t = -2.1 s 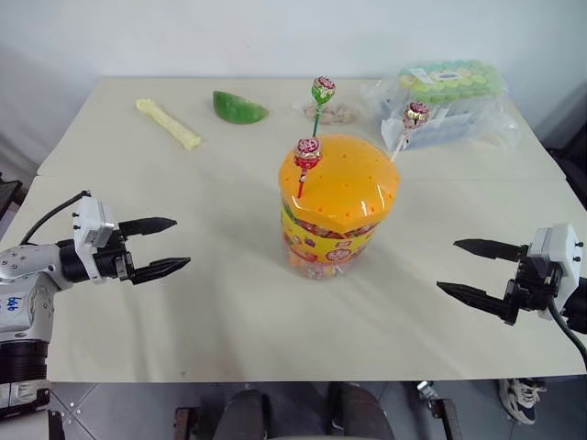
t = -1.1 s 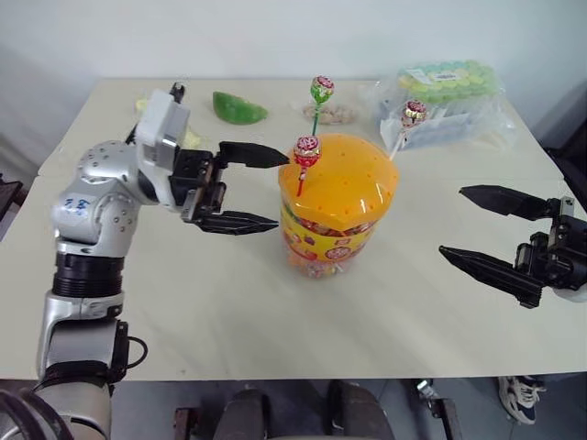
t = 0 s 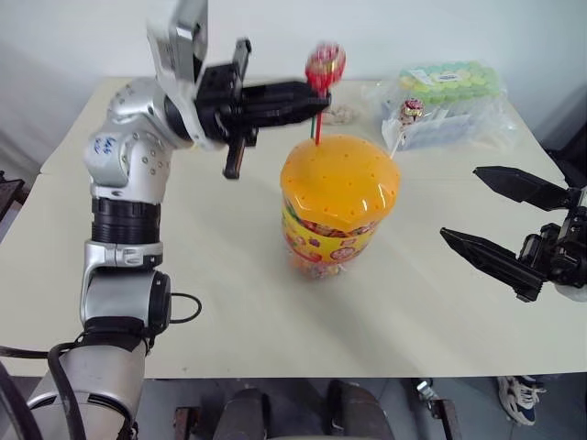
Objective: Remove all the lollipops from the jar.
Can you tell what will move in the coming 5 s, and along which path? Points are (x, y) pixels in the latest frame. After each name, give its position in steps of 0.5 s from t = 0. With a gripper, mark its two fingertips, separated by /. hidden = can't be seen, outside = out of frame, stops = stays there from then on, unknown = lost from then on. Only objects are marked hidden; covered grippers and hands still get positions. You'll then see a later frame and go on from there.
red lollipop: (323, 86) (249, 128) (165, 225) (140, 245) (138, 245) hidden hidden hidden hidden (138, 245) (138, 245)
green lollipop: (320, 102) (320, 102) (320, 102) (320, 102) (320, 102) (319, 100) (319, 97) (324, 74) (245, 63) (160, 181) (148, 273)
left gripper: (328, 93)/(330, 101) (254, 132)/(257, 138) (168, 224)/(170, 229) (181, 196)/(191, 212) (236, 117)/(257, 150) (287, 105)/(297, 131) (322, 104)/(326, 115) (343, 78)/(345, 83) (262, 61)/(264, 67) (170, 183)/(173, 188) (158, 272)/(160, 279)
right gripper: (473, 171)/(440, 230) (460, 178)/(434, 237) (442, 187)/(424, 246) (449, 180)/(431, 238) (468, 164)/(446, 223) (483, 165)/(454, 224) (493, 171)/(457, 228) (500, 169)/(461, 226) (486, 168)/(455, 228) (468, 168)/(443, 226) (459, 165)/(437, 221)

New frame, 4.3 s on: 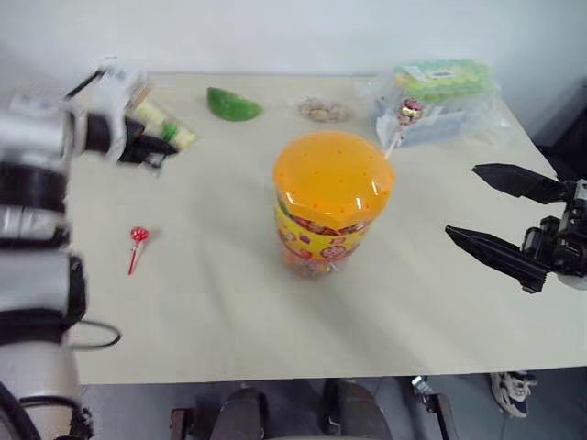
green lollipop: (165, 144) (153, 236) (152, 276) (156, 280) (158, 280) (158, 280) (158, 280) (156, 282) (154, 283) stops
gold and maroon lollipop with white stick: (404, 124) (404, 124) (404, 124) (404, 124) (404, 124) (404, 124) (402, 122) (426, 82) (492, 49) (487, 122) (482, 195)
left gripper: (175, 147)/(178, 152) (163, 236)/(165, 243) (156, 275)/(163, 283) (154, 244)/(172, 266) (178, 178)/(188, 222) (210, 135)/(205, 191) (225, 137)/(220, 192) (227, 140)/(221, 195) (218, 143)/(213, 196) (210, 153)/(211, 200) (201, 162)/(209, 203)
right gripper: (471, 170)/(446, 228) (462, 166)/(440, 223) (458, 166)/(437, 221) (462, 166)/(440, 220) (448, 152)/(424, 202) (420, 133)/(392, 176) (392, 124)/(373, 150) (401, 85)/(397, 93) (467, 52)/(459, 60) (476, 113)/(458, 124) (485, 173)/(457, 187)

